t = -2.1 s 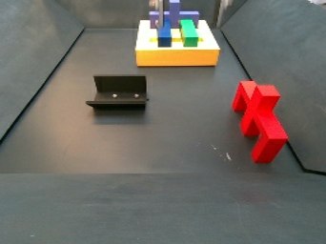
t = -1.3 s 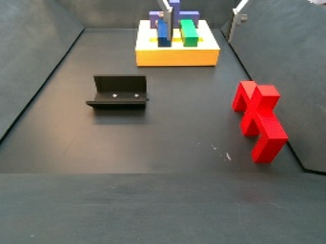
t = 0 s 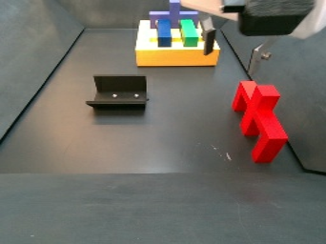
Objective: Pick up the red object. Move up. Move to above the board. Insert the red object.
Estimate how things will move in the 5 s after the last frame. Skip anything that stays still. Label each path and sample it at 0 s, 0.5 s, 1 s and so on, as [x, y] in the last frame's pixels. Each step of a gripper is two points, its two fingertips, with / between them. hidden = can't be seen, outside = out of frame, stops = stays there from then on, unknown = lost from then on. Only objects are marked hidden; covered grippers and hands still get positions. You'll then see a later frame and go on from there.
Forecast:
red three-legged block: [259, 119] [259, 119] [259, 119] [259, 119] [260, 119] [260, 118] [259, 116] [260, 112] [265, 99] [286, 48] [278, 5]
gripper: [208, 52]/[249, 70] [226, 59]/[257, 81] [238, 69]/[260, 94] [252, 80]/[271, 107] [254, 85]/[272, 113] [257, 92]/[265, 105] [257, 90]/[266, 103] [256, 85]/[265, 97] [261, 71]/[272, 83] [289, 7]/[306, 15] outside

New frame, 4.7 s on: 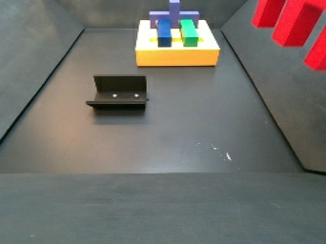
red three-legged block: [301, 13] [262, 0] hidden hidden hidden hidden [173, 0] [174, 4] [175, 10] [176, 11] [178, 9]

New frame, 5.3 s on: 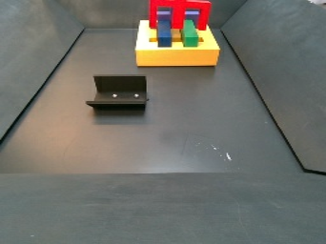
red three-legged block: [179, 8] [180, 9] [178, 8] [179, 12] [178, 16] [177, 20] [176, 23] stops
gripper: outside outside outside outside [172, 7]/[186, 8] [171, 9]/[184, 9] stops

